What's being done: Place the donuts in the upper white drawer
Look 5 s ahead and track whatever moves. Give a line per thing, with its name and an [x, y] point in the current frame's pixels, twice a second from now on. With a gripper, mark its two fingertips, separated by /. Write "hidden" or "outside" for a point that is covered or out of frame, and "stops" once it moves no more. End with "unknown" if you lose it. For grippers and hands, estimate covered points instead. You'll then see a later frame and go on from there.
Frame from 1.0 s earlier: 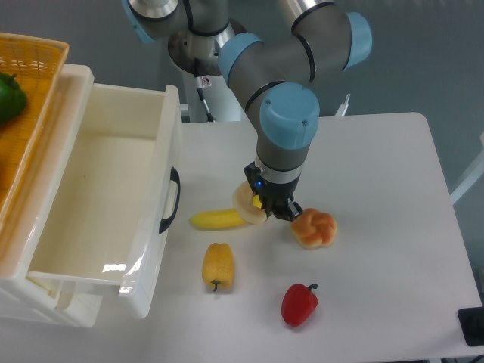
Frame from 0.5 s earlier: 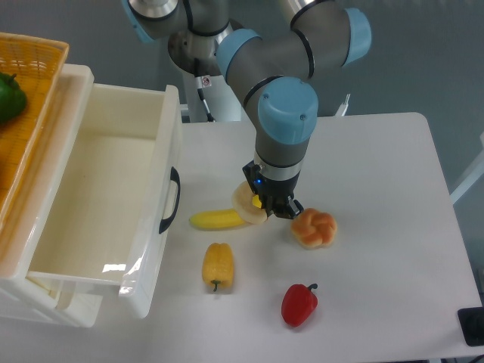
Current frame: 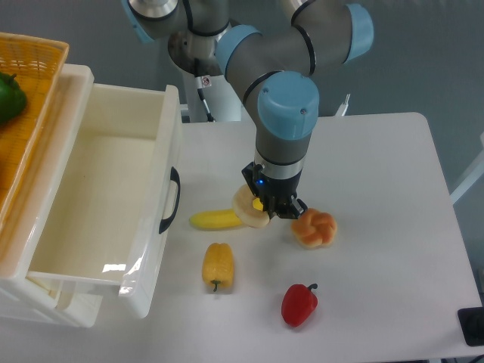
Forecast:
ring donut: [250, 206] [246, 211] [225, 209] [201, 194] [169, 170] [135, 163] [121, 164] [115, 169] [115, 196] [92, 229] [92, 229]
gripper: [269, 215]/[269, 215] [265, 218]/[265, 218] [243, 215]/[243, 215] [224, 201]/[224, 201] [189, 171]/[189, 171] [158, 168]/[158, 168] [144, 171]/[139, 169] [142, 175]/[126, 169] [146, 179]/[121, 170] [143, 181]/[118, 172] [192, 196]/[139, 180]

